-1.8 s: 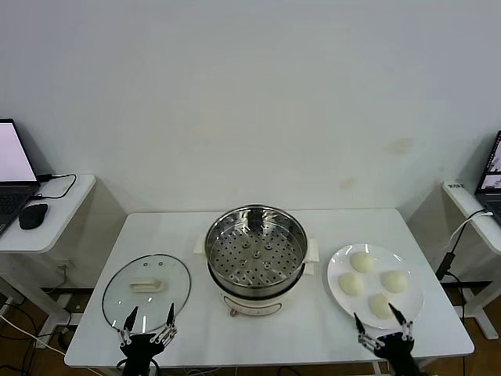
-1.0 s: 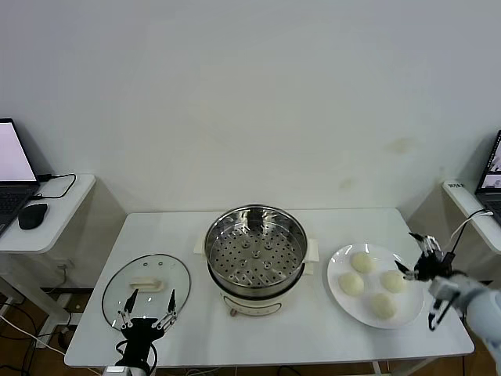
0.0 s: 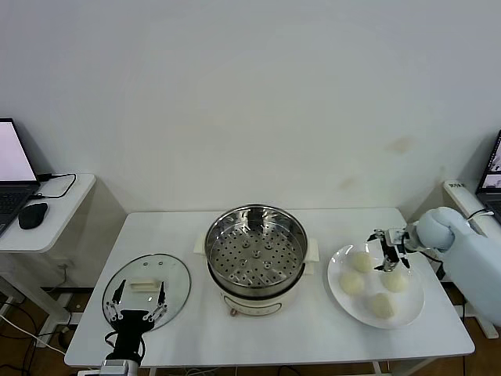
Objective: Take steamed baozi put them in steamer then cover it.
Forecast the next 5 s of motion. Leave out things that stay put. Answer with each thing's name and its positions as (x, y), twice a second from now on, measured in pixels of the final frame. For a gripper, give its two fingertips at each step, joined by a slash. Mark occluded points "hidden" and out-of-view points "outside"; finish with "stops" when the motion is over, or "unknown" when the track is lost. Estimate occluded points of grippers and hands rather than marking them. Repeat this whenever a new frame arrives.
white baozi: (362, 262) (362, 262) (362, 262) (362, 260) (367, 239) (321, 203) (272, 205) (265, 215) (257, 224) stops
robot's left gripper: (125, 280)/(162, 283) (123, 280)/(161, 282) (124, 281)/(161, 283) (123, 281)/(161, 284) (125, 280)/(163, 283) (122, 276)/(160, 279) (113, 276)/(152, 278) (110, 277)/(150, 279) (110, 277)/(149, 279) (108, 275)/(148, 277) (110, 271)/(150, 274)
robot's right gripper: (369, 245)/(375, 271) (365, 248)/(371, 273) (363, 253)/(368, 274) (364, 253)/(369, 269) (363, 221)/(368, 238) (313, 181)/(321, 200) (262, 200)/(276, 215) (249, 219)/(266, 230) (247, 222)/(268, 231) (256, 202)/(281, 219) (321, 208)/(336, 236)

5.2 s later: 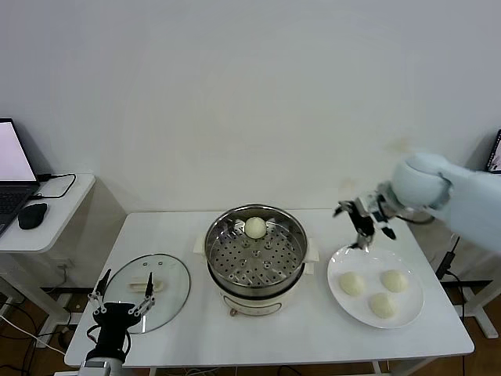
white baozi: (352, 284) (352, 284) (352, 284) (352, 284) (350, 282) (350, 273) (353, 248) (309, 221) (253, 222) (230, 241) (225, 249)
robot's right gripper: (345, 225)/(355, 255) (367, 258)/(377, 287) (363, 267)/(373, 295) (353, 269)/(362, 296) (348, 271)/(355, 293) (353, 269)/(359, 288) (353, 235)/(359, 256) (300, 200)/(306, 222) (246, 215)/(251, 236) (230, 233)/(234, 253) (243, 218)/(251, 245)

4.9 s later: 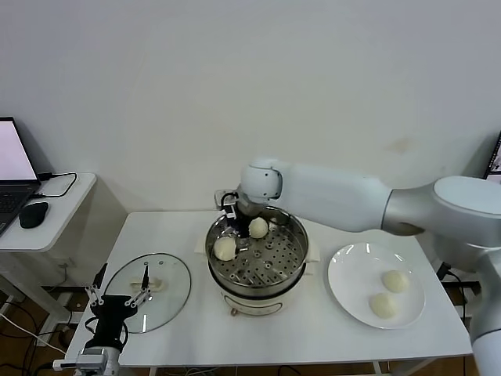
white baozi: (383, 305) (383, 305) (383, 305) (383, 305) (383, 305) (383, 305) (384, 305) (383, 293) (372, 255) (338, 240) (292, 253)
robot's left gripper: (106, 263)/(146, 266) (111, 262)/(151, 266) (112, 265)/(152, 269) (114, 269)/(154, 273) (114, 270)/(154, 274) (113, 271)/(153, 275) (113, 271)/(153, 275) (113, 270)/(153, 274) (115, 267)/(155, 272) (112, 268)/(153, 272) (108, 269)/(149, 272)
robot's right gripper: (234, 224)/(240, 252) (296, 211)/(309, 240) (361, 247)/(375, 278) (390, 275)/(405, 306) (391, 290)/(405, 321) (384, 291)/(396, 321) (382, 293)/(390, 319) (381, 289)/(388, 310) (375, 246)/(381, 267) (320, 201)/(327, 223) (265, 230)/(279, 249)

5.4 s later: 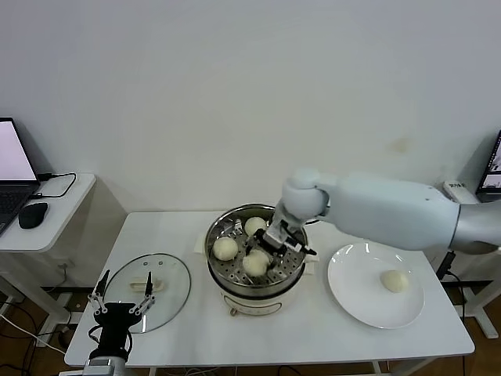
white baozi: (395, 281) (395, 281) (395, 281) (395, 281) (395, 281) (395, 281) (395, 281) (396, 280) (397, 274) (379, 241) (325, 217)
robot's right gripper: (249, 257)/(268, 272) (243, 266)/(268, 279) (252, 234)/(277, 254) (317, 217)/(329, 247) (377, 246)/(383, 276) (401, 261)/(406, 290) (403, 266)/(407, 294) (397, 271)/(401, 293) (399, 269)/(402, 287) (385, 235)/(388, 252) (327, 203)/(329, 222)

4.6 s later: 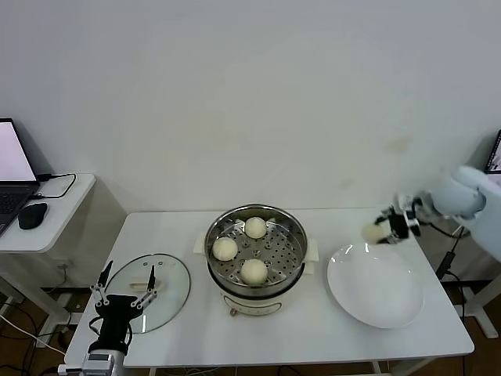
white baozi: (374, 233) (312, 213) (287, 230) (275, 242) stops
robot's left gripper: (112, 262)/(152, 266) (110, 262)/(151, 266) (108, 264)/(149, 268) (108, 264)/(149, 268) (107, 265)/(147, 267) (109, 265)/(149, 267) (110, 271)/(150, 272) (110, 272)/(146, 281) (129, 281)/(144, 301) (134, 270)/(140, 290) (139, 258)/(143, 278)
robot's right gripper: (377, 225)/(379, 243) (315, 204)/(317, 223) (284, 220)/(286, 239) (279, 234)/(282, 252) (275, 221)/(279, 250) (286, 206)/(280, 237) (310, 192)/(288, 218) (379, 227)/(345, 240) (437, 263)/(398, 266) (457, 285)/(416, 284) (459, 292)/(418, 291)

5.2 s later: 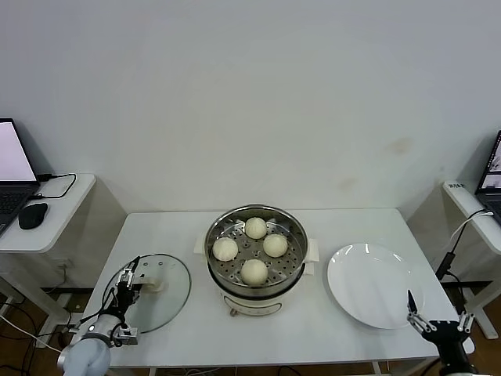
glass lid with cream handle: (146, 294) (146, 291) (139, 285) (144, 272) (170, 256) (196, 240) (233, 240) (255, 241) (255, 244) stops
robot's left gripper: (141, 257)/(145, 276) (145, 263)/(147, 272) (143, 262)/(144, 264) (126, 244)/(127, 246) (134, 216)/(135, 218) (189, 209)/(190, 212) (232, 205)/(232, 207) (256, 207)/(256, 209) (258, 211)/(258, 214) (257, 213)/(257, 215) (260, 215)/(260, 218)
robot's right gripper: (457, 293)/(416, 292) (451, 293)/(412, 293) (441, 292)/(402, 292) (436, 290)/(397, 291) (429, 290)/(391, 291) (417, 288)/(380, 290) (411, 288)/(374, 292) (409, 289)/(372, 294) (407, 290)/(370, 295) stops

